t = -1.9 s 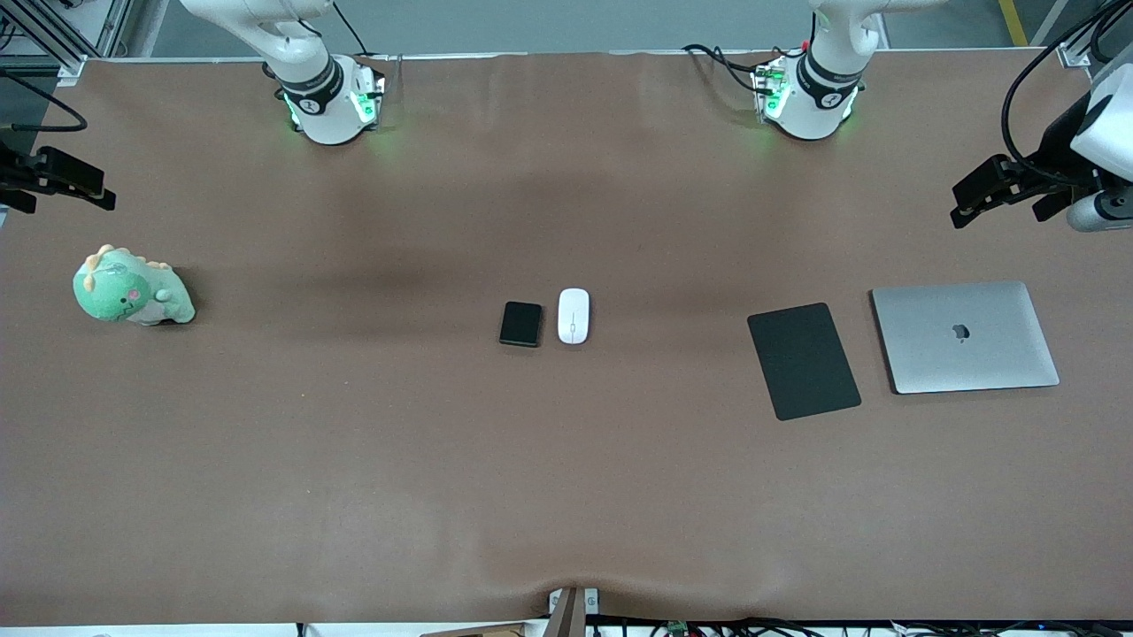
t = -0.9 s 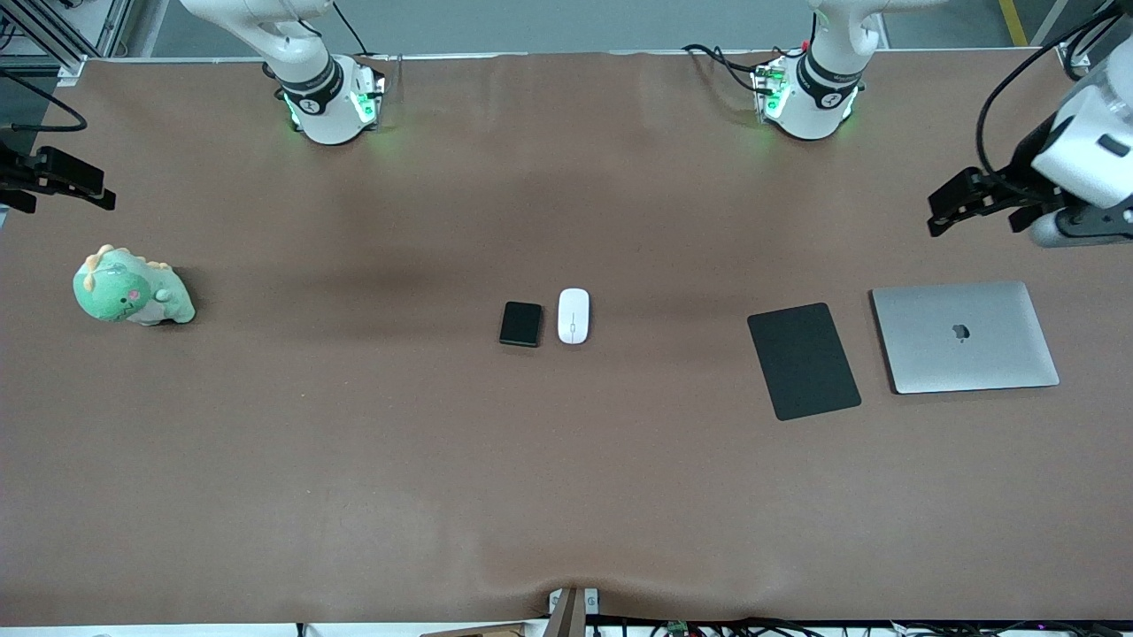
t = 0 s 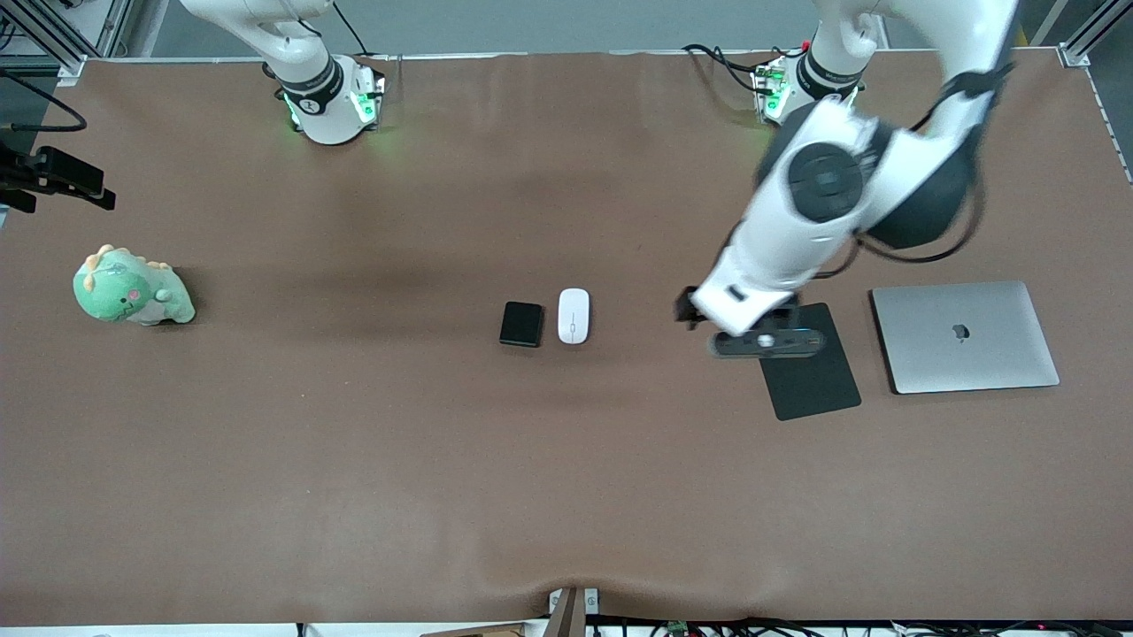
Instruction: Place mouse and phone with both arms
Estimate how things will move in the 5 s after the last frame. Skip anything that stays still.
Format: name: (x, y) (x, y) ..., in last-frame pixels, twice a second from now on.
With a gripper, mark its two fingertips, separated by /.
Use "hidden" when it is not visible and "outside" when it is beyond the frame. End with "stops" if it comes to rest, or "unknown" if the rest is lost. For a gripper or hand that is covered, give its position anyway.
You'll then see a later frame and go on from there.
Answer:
white computer mouse: (574, 315) (574, 315) hidden hidden hidden hidden hidden hidden hidden hidden (735, 361)
robot's left gripper: (690, 325)/(750, 324) (600, 341)/(654, 342) (568, 337)/(618, 341) (554, 333)/(602, 336) (550, 327)/(596, 331) (549, 324)/(593, 326) (554, 322)/(591, 324) (557, 321)/(585, 321) (562, 329)/(591, 328) (614, 351)/(647, 350) (695, 367)/(731, 366)
robot's right gripper: (38, 206)/(111, 203) (37, 206)/(110, 203) (37, 206)/(110, 203) (38, 206)/(111, 203) (38, 206)/(111, 203) (38, 206)/(112, 203) (40, 208)/(113, 205) (70, 233)/(139, 227) (106, 251)/(173, 243) (182, 260)/(246, 254) (231, 280)/(291, 277)

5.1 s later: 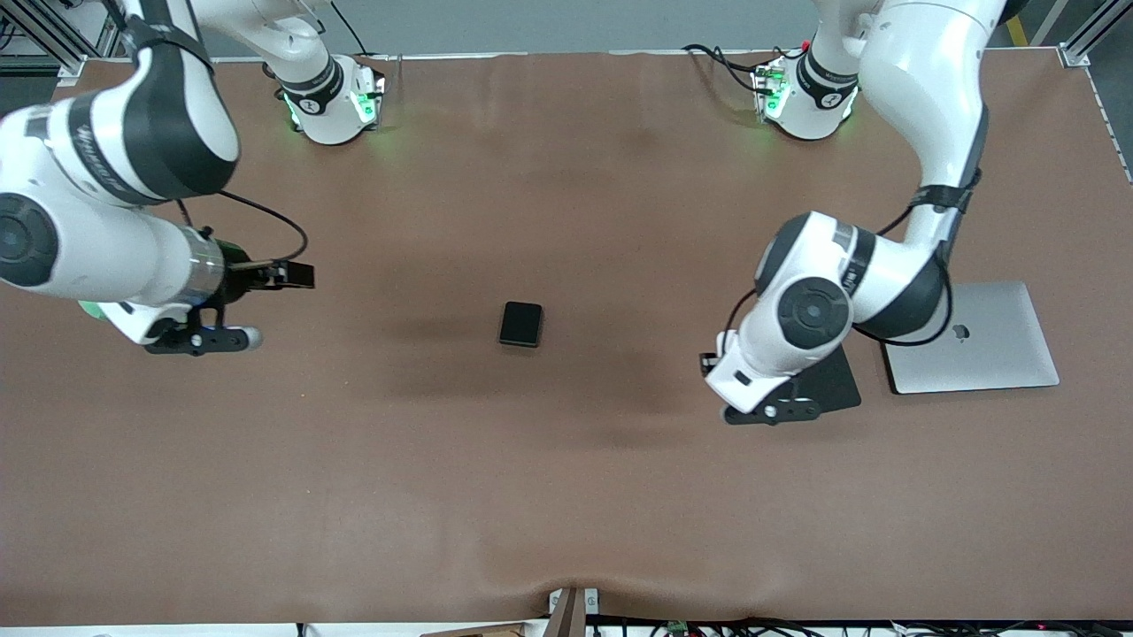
white computer mouse: (735, 361) (795, 368) (805, 366) stops
small black phone: (521, 324) (521, 324) (521, 324) (521, 324) (521, 324) (521, 324) (521, 324) (521, 324) (521, 324) (496, 333) (446, 339)
robot's left gripper: (717, 373)/(753, 370) (779, 382)/(812, 375) (793, 379)/(823, 372) (790, 369)/(819, 362) (786, 362)/(815, 356) (796, 363)/(825, 357) (795, 365)/(824, 359) (791, 367)/(825, 360) (786, 377)/(832, 368) (798, 384)/(850, 375) (828, 379)/(887, 368)
robot's right gripper: (252, 284)/(311, 281) (329, 301)/(385, 304) (382, 312)/(436, 317) (437, 323)/(487, 331) (471, 334)/(517, 342) (495, 330)/(539, 340) (503, 324)/(546, 332) (502, 321)/(544, 329) (507, 323)/(543, 330) (476, 329)/(512, 339) (429, 336)/(467, 346)

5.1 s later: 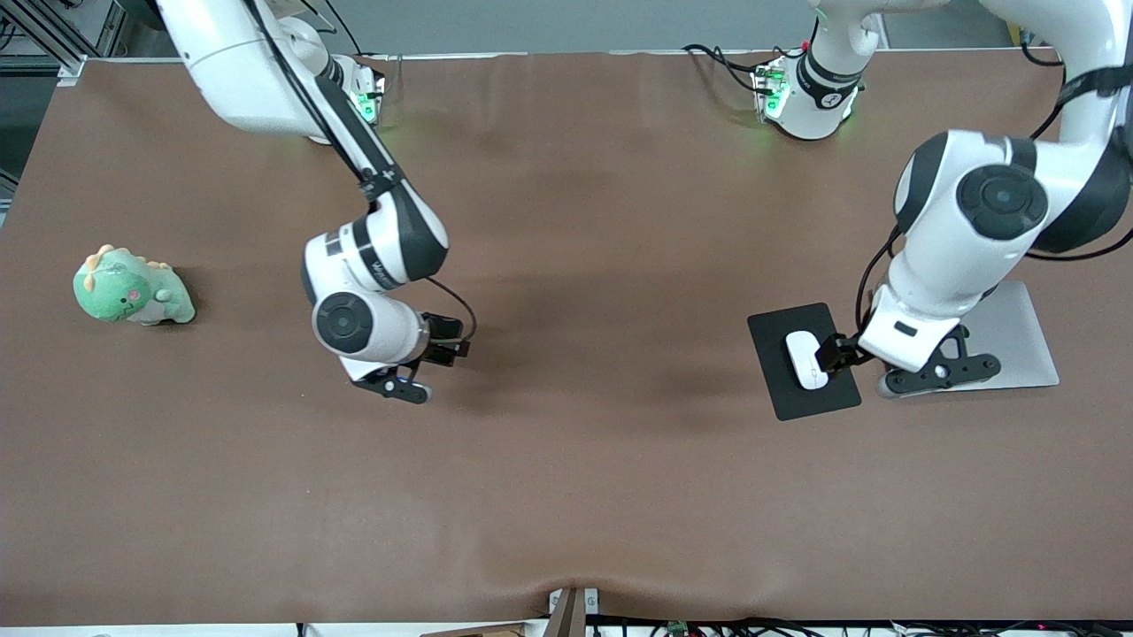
small black phone: (439, 340) (370, 333) (328, 322) (287, 311) (262, 310) (248, 309) stops
robot's left gripper: (832, 375)/(892, 363) (857, 322)/(925, 308) (887, 273)/(963, 267) (928, 231)/(1006, 225) (932, 192)/(1009, 188) (940, 199)/(1014, 194) stops
robot's right gripper: (420, 336)/(458, 346) (354, 332)/(392, 339) (302, 324)/(340, 327) (269, 312)/(306, 313) (236, 314)/(273, 312) (228, 311)/(264, 308) (229, 312)/(265, 309) (224, 312)/(267, 309) (208, 324)/(253, 318) (175, 319)/(222, 311) (114, 309)/(167, 299)

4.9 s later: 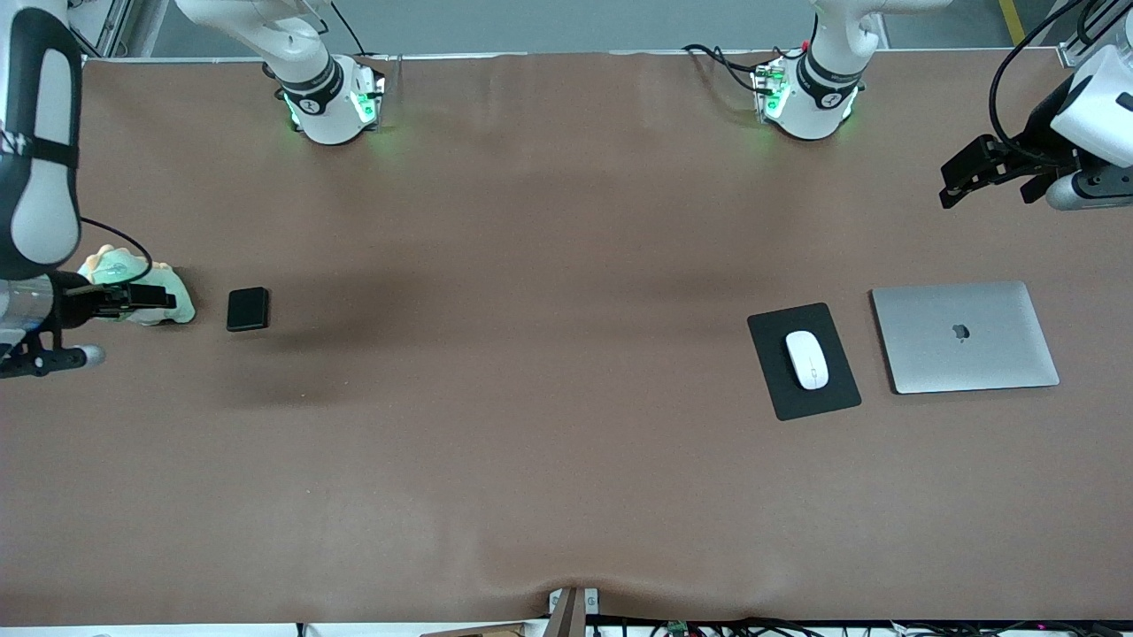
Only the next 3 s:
robot's right gripper: (120, 311)/(172, 302) (92, 281)/(149, 265) (58, 262)/(119, 246) (40, 224)/(105, 221) (46, 208)/(110, 205) (58, 203)/(125, 196) (42, 199)/(112, 194)

